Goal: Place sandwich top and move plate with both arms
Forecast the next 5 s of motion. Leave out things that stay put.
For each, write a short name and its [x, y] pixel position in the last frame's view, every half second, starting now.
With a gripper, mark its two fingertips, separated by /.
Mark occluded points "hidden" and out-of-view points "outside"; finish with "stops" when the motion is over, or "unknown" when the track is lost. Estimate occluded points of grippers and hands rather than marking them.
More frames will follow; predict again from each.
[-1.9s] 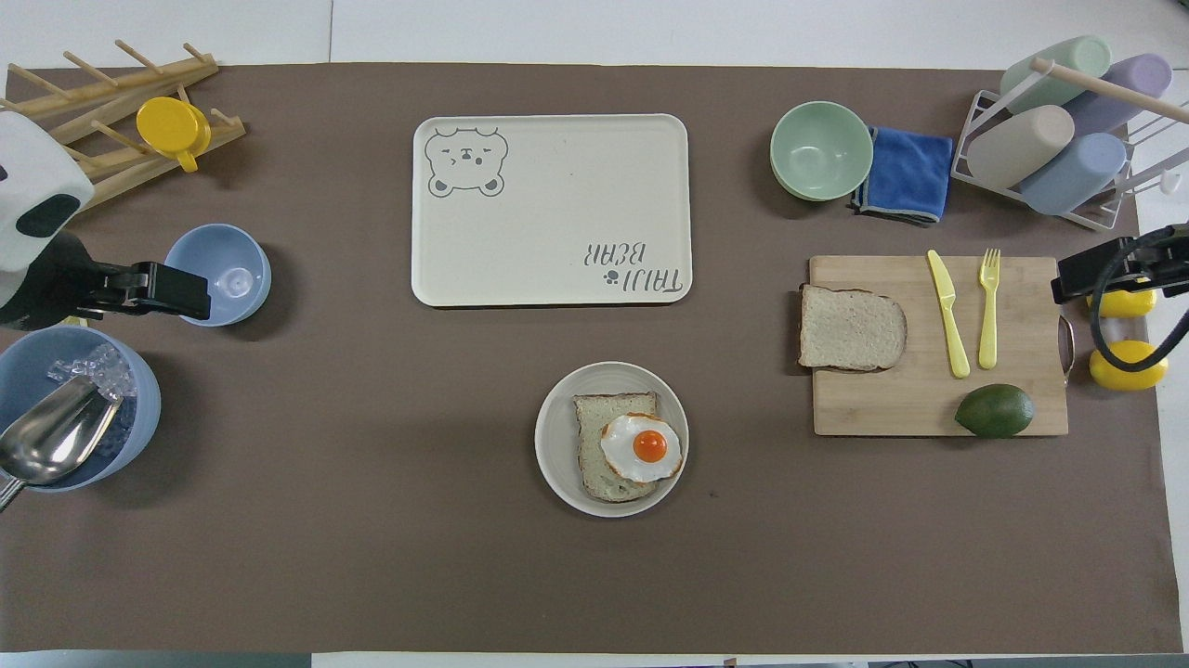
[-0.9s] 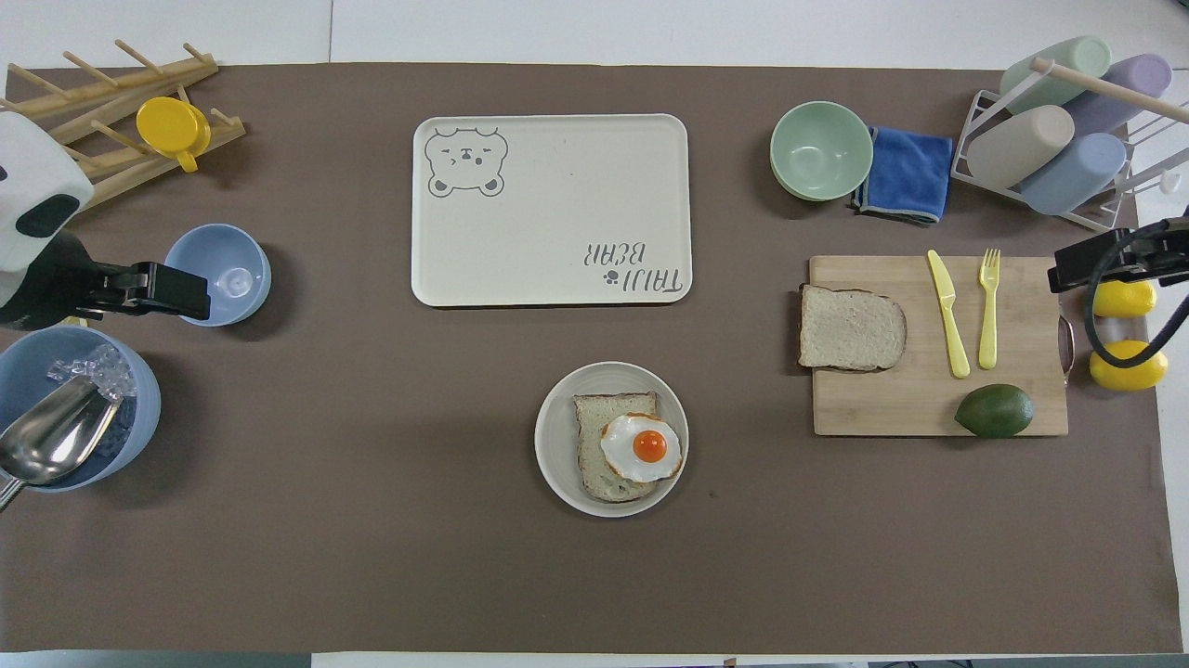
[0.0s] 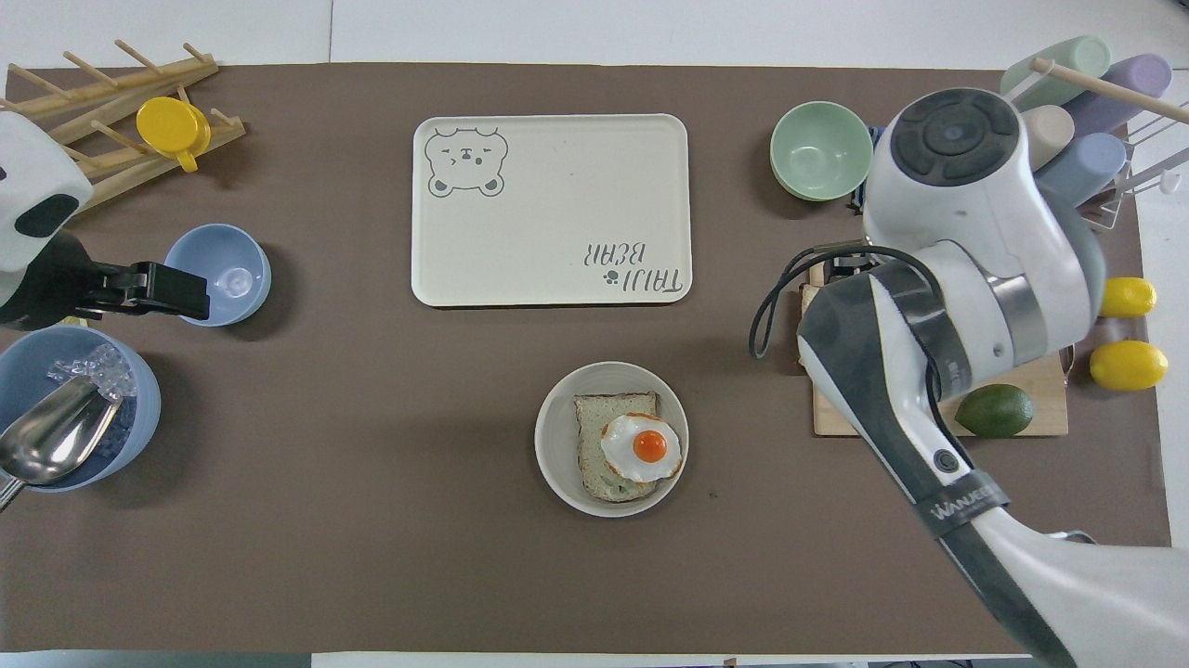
plain bread slice: hidden [851, 328] [851, 328] [851, 328] [851, 328] [851, 328] [841, 332] [751, 364] [649, 409] [624, 427] [623, 426]
robot's right gripper: [933, 281]/[848, 286] [837, 300]/[767, 301] [838, 313]/[770, 314] [836, 322]/[769, 323] [836, 334]/[771, 335] [828, 337]/[793, 338] [812, 347]/[802, 347] [736, 367]/[730, 368] [635, 429]/[628, 429] [599, 440]/[593, 440] [597, 434]/[572, 432]

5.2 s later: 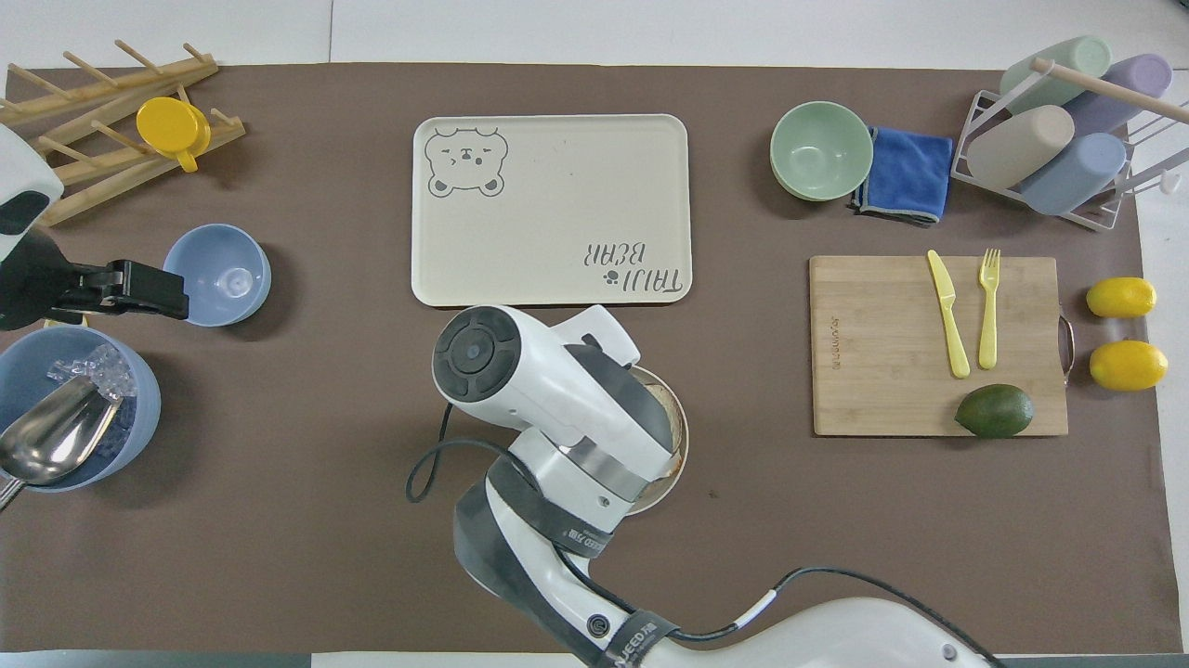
plain bread slice: [622, 425] [622, 425] [622, 425] [622, 425] [622, 425] [622, 425] [622, 425] [622, 425] [621, 423] [615, 412] [613, 396]
robot's left gripper: [176, 304]/[75, 310] [213, 312]/[118, 320] [309, 334]/[220, 341] [444, 367]/[367, 372] [517, 387]/[450, 388] [539, 411]/[481, 409] [549, 426]/[502, 430] [547, 432]/[517, 436] [540, 434]/[527, 435] stops
robot's right gripper: [620, 412]/[567, 405] [790, 301]/[709, 294] [929, 283]/[841, 277] [1029, 284]/[932, 277] [1093, 296]/[995, 294] [1133, 311]/[1034, 307] [1127, 305]/[1030, 301] [1135, 306]/[1038, 300] [1147, 308]/[1050, 300] stops

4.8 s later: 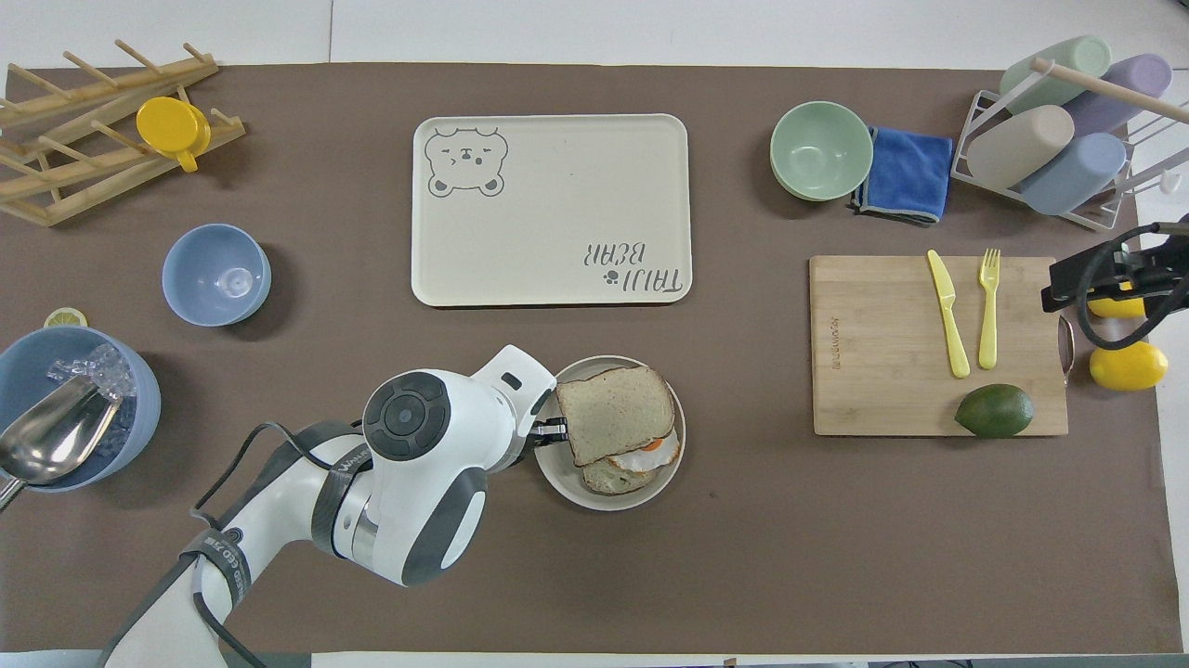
plain bread slice: [615, 412] [608, 365] [590, 318] [580, 250] [566, 203] [561, 195] stops
round white plate: [609, 432] [601, 387] [584, 344] [577, 276] [564, 229] [559, 219] stops
bread slice with fried egg: [619, 438] [612, 395] [597, 352] [589, 283] [574, 235] [569, 224] stops
robot's left gripper: [536, 434]/[534, 434] [526, 393]/[524, 394] [493, 327]/[491, 328] [501, 257]/[498, 258] [488, 238]/[486, 239] [488, 229]/[486, 229] [498, 217]/[468, 226] [451, 184]/[387, 201] [366, 208]/[286, 222] [285, 256]/[189, 269] [244, 320]/[144, 330]

